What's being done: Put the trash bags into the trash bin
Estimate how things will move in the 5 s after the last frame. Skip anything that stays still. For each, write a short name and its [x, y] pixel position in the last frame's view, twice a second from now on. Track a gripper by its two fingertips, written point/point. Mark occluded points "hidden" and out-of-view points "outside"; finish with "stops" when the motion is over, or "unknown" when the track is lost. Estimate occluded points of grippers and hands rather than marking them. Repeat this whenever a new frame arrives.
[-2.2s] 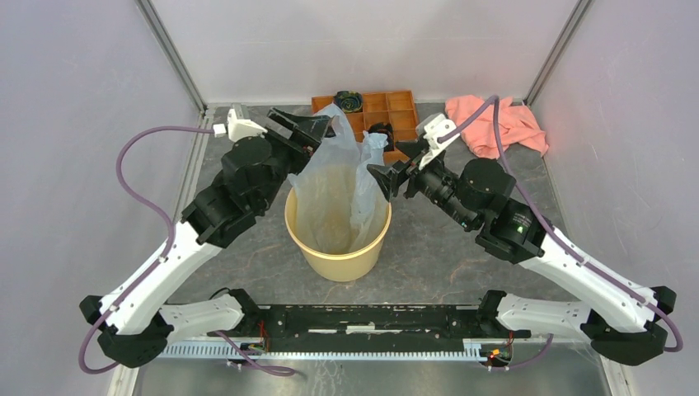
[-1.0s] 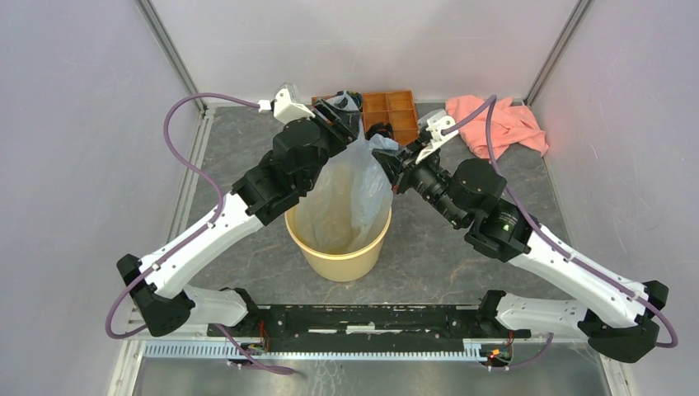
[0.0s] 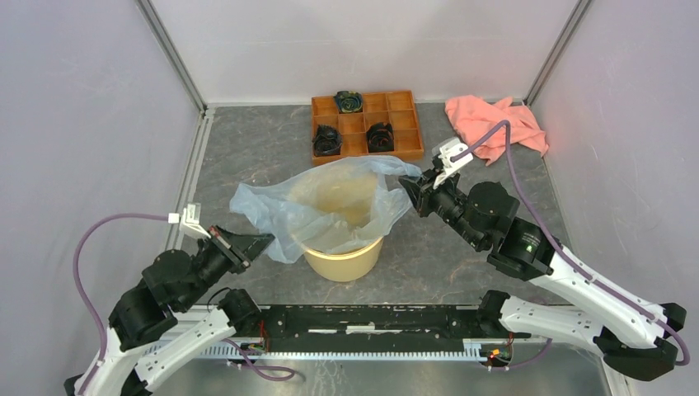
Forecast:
translucent blue trash bag: [325, 206] [320, 216] [318, 217] [317, 217] [317, 219] [321, 222] [322, 230] [323, 232] [318, 236] [315, 231] [316, 229]
robot's left gripper: [274, 235]/[274, 235] [277, 251]/[277, 251] [272, 247]/[272, 247] [276, 250]/[276, 250] [273, 256]/[273, 256] [265, 259]/[265, 259] [271, 258]/[271, 258] [270, 249]/[270, 249] [263, 253]/[264, 252] stops
robot's right gripper: [400, 176]/[402, 175] [373, 219]/[397, 195] [388, 232]/[403, 198] [359, 257]/[372, 226] [371, 216]/[371, 216] [391, 232]/[391, 232] [399, 247]/[404, 243] [401, 265]/[420, 232] [360, 271]/[370, 229] [343, 259]/[367, 228] [365, 257]/[379, 241]

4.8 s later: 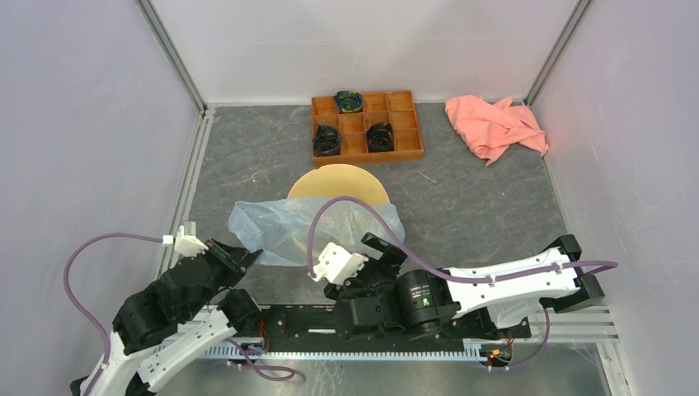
translucent blue trash bag: [315, 231] [319, 225] [332, 215] stops
robot's left gripper: [258, 250]/[260, 249] [265, 252]/[268, 249] [268, 249]/[272, 245] [237, 252]/[254, 238] [253, 211]/[288, 205] [246, 203]/[277, 198] [259, 194]/[265, 193] [263, 199]/[263, 199] [269, 198]/[269, 198] [275, 196]/[275, 196] [283, 213]/[283, 213]
robot's right gripper: [354, 269]/[378, 238] [389, 209]/[389, 209] [393, 164]/[393, 164] [380, 166]/[380, 166] [379, 167]/[379, 166] [380, 167]/[381, 166] [378, 168]/[379, 167] [376, 169]/[377, 168] [366, 169]/[371, 164] [368, 189]/[381, 178] [360, 167]/[372, 159]

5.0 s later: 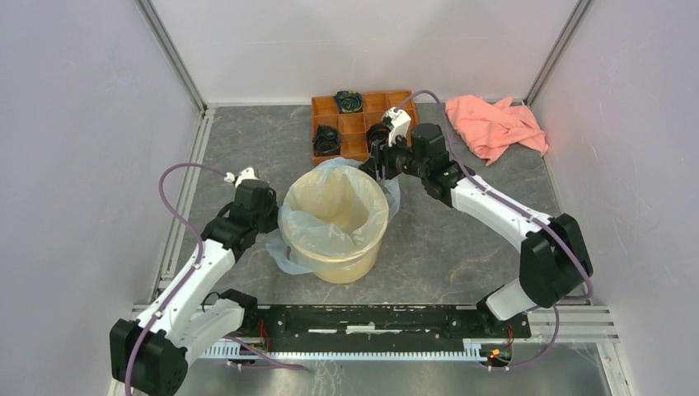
translucent blue trash bag: [332, 217] [331, 218] [332, 219] [336, 220] [344, 220] [350, 219] stops
yellow trash bin: [334, 224] [335, 223] [336, 223] [340, 223] [347, 222] [355, 221] stops
robot's left gripper: [284, 215]/[284, 215] [284, 214]/[284, 214] [283, 226]/[283, 226] [285, 222]/[291, 219] [308, 224]/[313, 222] [274, 241]/[297, 225] [271, 255]/[291, 238] [309, 261]/[313, 258] [305, 263]/[309, 260] [297, 270]/[309, 260] [298, 267]/[309, 257]
robot's right gripper: [360, 168]/[372, 160] [372, 203]/[382, 198] [378, 194]/[389, 189] [394, 214]/[417, 202] [400, 214]/[426, 200] [407, 222]/[429, 211] [404, 224]/[426, 212] [405, 237]/[411, 233] [411, 230]/[433, 219] [415, 178]/[441, 163] [347, 200]/[352, 195]

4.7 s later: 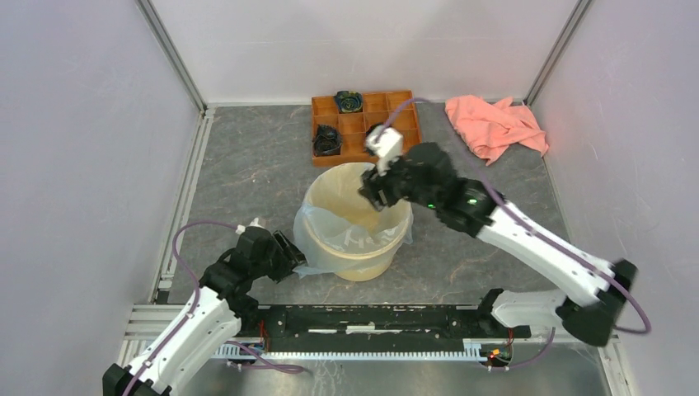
translucent blue trash bag: [353, 219] [347, 216] [346, 213] [341, 218] [339, 221] [342, 222] [359, 232] [370, 238] stops
yellow trash bin: [355, 221] [352, 215] [350, 213] [344, 217] [342, 219] [346, 220] [364, 230] [377, 236] stops
robot's left gripper: [298, 268]/[309, 258] [297, 269]/[308, 259] [294, 265]/[306, 255] [291, 264]/[303, 254] [283, 270]/[301, 254] [254, 265]/[272, 247] [236, 249]/[258, 232] [237, 248]/[259, 231] [238, 248]/[259, 231] [241, 247]/[262, 231] [223, 202]/[249, 194]
robot's right gripper: [360, 189]/[374, 173] [335, 184]/[343, 177] [348, 208]/[362, 191] [332, 258]/[338, 239] [341, 225]/[355, 203] [357, 245]/[370, 222] [388, 268]/[400, 243] [375, 268]/[388, 245] [373, 269]/[387, 245] [368, 255]/[386, 229] [369, 198]/[395, 166]

